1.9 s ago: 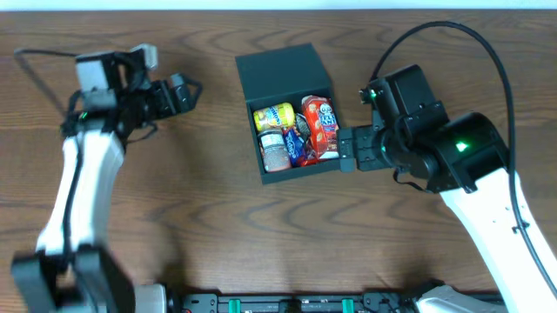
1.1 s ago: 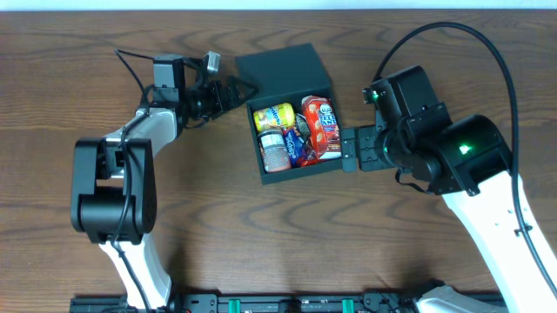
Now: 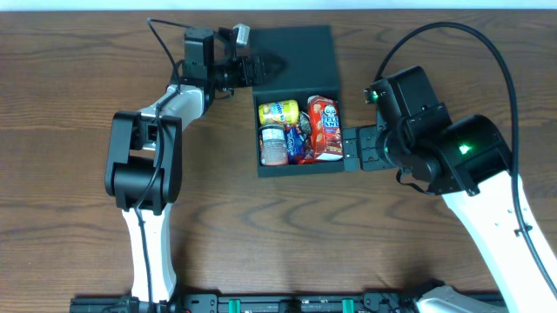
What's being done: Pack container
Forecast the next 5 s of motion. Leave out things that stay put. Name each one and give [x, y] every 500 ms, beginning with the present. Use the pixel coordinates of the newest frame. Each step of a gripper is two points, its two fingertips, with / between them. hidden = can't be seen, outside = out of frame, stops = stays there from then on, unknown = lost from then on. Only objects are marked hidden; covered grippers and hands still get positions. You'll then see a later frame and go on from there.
dark green lidded box: [297, 102] [299, 105] [303, 109] [315, 122] [321, 136] [322, 142] stops
yellow candy bottle: [278, 113] [278, 113] [280, 115] [287, 125] hidden hidden hidden hidden hidden hidden hidden
small labelled can: [273, 145] [273, 145] [276, 148] [288, 160] [295, 164] [297, 164] [297, 164] [297, 164] [297, 164] hidden hidden
red snack box: [326, 128] [326, 128] [329, 129] [335, 134] [342, 138] [346, 138] [346, 138] [346, 138] [346, 138] hidden hidden
blue snack packet: [294, 143] [294, 143] [296, 145] [307, 153] hidden hidden hidden hidden hidden hidden hidden
robot's left gripper: [264, 67]/[282, 64] [261, 64]/[282, 68] [268, 69]/[293, 86] [263, 92]/[292, 116] [286, 131]/[313, 160] [258, 132]/[293, 167] [265, 111]/[300, 143] [311, 117]/[337, 141] [335, 161]/[357, 187] [331, 174]/[356, 205] [258, 185]/[293, 217]
robot's right gripper: [346, 146]/[398, 139] [350, 144]/[403, 136] [357, 139]/[410, 132] [360, 135]/[415, 128] [364, 133]/[420, 126] [367, 132]/[422, 126] [365, 129]/[421, 124] [366, 130]/[421, 124] [367, 132]/[422, 125] [378, 126]/[434, 122] [353, 132]/[404, 126]

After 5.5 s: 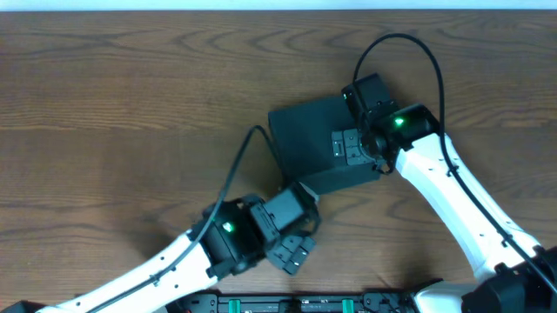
dark green lidded box: [323, 144] [323, 145] [323, 146] [323, 147] [323, 148] [323, 148] [323, 147] [324, 142] [325, 142] [327, 133] [327, 130]
robot's left gripper: [265, 215]/[301, 245] [303, 221]/[337, 250] [309, 225]/[343, 254] [317, 231]/[349, 261] [327, 240]/[355, 271] [317, 224]/[338, 260] [304, 200]/[324, 235] [295, 186]/[317, 218] [300, 186]/[320, 219] [297, 183]/[317, 215] [291, 178]/[314, 208]
robot's right gripper: [343, 151]/[388, 145] [342, 161]/[387, 154] [350, 155]/[395, 154] [352, 157]/[396, 159] [352, 157]/[395, 160] [352, 157]/[395, 160] [357, 154]/[400, 161] [356, 153]/[398, 160] stops

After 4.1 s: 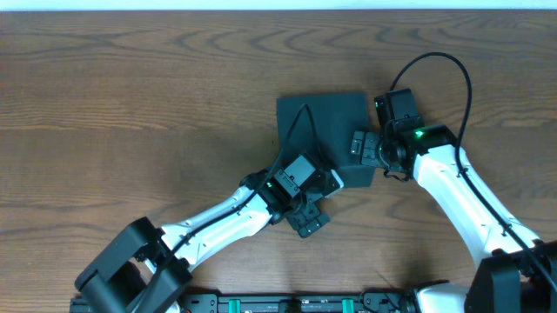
dark green lidded box: [325, 142] [327, 131] [327, 130] [327, 130] [327, 130] [324, 129] [312, 128] [297, 131] [283, 134] stops
robot's left gripper: [300, 187]/[321, 220] [297, 179]/[317, 210] [293, 179]/[316, 211] [227, 123]/[268, 138] [219, 118]/[257, 124] [225, 123]/[261, 129] [226, 130]/[262, 137] [217, 138]/[254, 144] [214, 131]/[252, 138] [185, 154]/[225, 161] [178, 146]/[219, 151]
robot's right gripper: [356, 152]/[398, 159] [356, 149]/[397, 156] [356, 150]/[397, 157] [394, 128]/[439, 144] [405, 127]/[444, 146] [376, 125]/[414, 138] [359, 121]/[398, 130] [349, 119]/[388, 125] [327, 125]/[366, 129] [340, 120]/[378, 127] [338, 117]/[377, 124]

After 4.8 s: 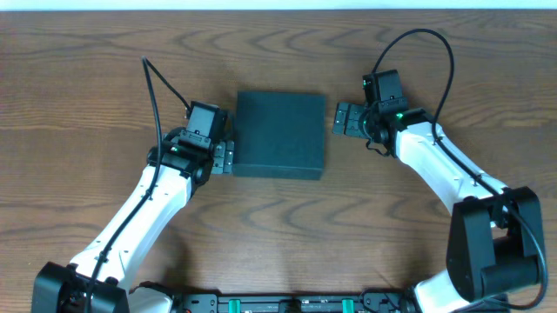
robot's left gripper: [177, 147]/[218, 152] [184, 148]/[225, 152] [189, 150]/[230, 154] [190, 152]/[231, 155] [168, 150]/[215, 157] [153, 194]/[203, 208] [143, 208]/[194, 216] [140, 215]/[191, 224] stops
robot's right gripper: [339, 118]/[377, 124] [337, 115]/[376, 121] [335, 112]/[373, 119] [336, 109]/[374, 116] [370, 99]/[419, 102] [412, 195]/[469, 184] [414, 223]/[469, 210] [412, 240]/[466, 229] [407, 218]/[460, 214] [393, 225]/[439, 223] [390, 231]/[436, 228]

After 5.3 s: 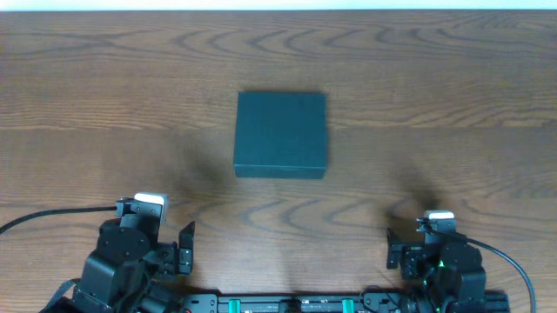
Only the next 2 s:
robot's left gripper: [140, 216]/[191, 225] [135, 219]/[186, 226] [146, 228]/[192, 237] [159, 233]/[201, 244] [159, 233]/[201, 244]

